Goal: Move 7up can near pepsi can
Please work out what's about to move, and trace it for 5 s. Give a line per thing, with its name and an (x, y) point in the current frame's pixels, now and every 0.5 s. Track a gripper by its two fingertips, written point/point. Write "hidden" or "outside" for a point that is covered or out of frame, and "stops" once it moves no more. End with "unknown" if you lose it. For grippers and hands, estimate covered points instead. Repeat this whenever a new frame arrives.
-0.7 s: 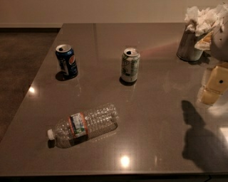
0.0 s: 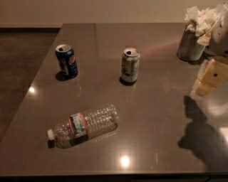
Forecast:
green and white 7up can: (130, 65) (130, 65) (130, 65) (130, 65) (130, 65) (130, 65) (130, 65) (124, 62) (111, 57) (99, 56) (91, 56)
robot gripper with yellow fingers: (195, 97)/(199, 42) (176, 87)/(184, 44) (157, 78)/(169, 46) (141, 71)/(154, 48) (129, 70)/(141, 49) (127, 69)/(137, 53) (125, 68)/(133, 56) (119, 64)/(126, 54) (107, 59)/(113, 49) (95, 57)/(101, 47) (88, 58)/(94, 48)

